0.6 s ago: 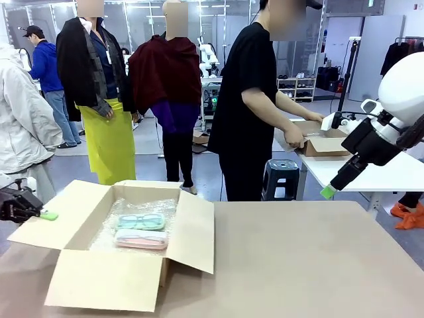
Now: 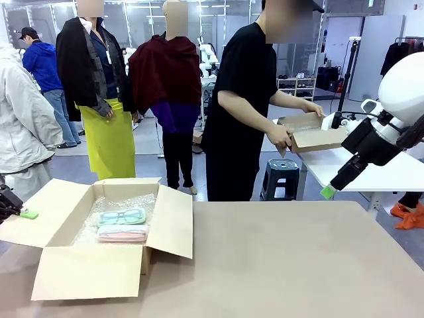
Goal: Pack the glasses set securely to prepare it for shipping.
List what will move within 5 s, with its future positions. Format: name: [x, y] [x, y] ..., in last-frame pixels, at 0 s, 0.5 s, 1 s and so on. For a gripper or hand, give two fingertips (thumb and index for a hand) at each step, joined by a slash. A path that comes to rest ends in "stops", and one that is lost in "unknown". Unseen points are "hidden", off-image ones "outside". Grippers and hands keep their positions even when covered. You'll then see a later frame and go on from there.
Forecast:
cardboard box with only bubble wrap: [311, 133] [280, 151] [249, 169] [224, 186] [223, 199] [222, 212] [222, 223] stops
hand on the left: [293, 132]/[290, 144] [250, 136]/[244, 144] [207, 140]/[198, 144] [174, 145]/[162, 146] [177, 150]/[164, 153] [180, 155]/[167, 159] [179, 158]/[166, 165] [181, 169]/[171, 177] [201, 182]/[195, 190] [261, 180]/[255, 188] [267, 174]/[258, 180]
hand on the right: [320, 116]/[326, 116] [296, 132]/[302, 133] [273, 148]/[278, 150] [254, 162]/[259, 165] [254, 170]/[259, 173] [255, 178]/[259, 180] [256, 184]/[259, 186] [264, 180]/[268, 183] [272, 177]/[276, 180] outside outside
robot's left gripper: [38, 218]/[38, 219] [32, 208]/[31, 223] [24, 201]/[21, 219] outside outside outside [14, 128]/[11, 138] [59, 153]/[63, 143] [74, 164]/[74, 149] stops

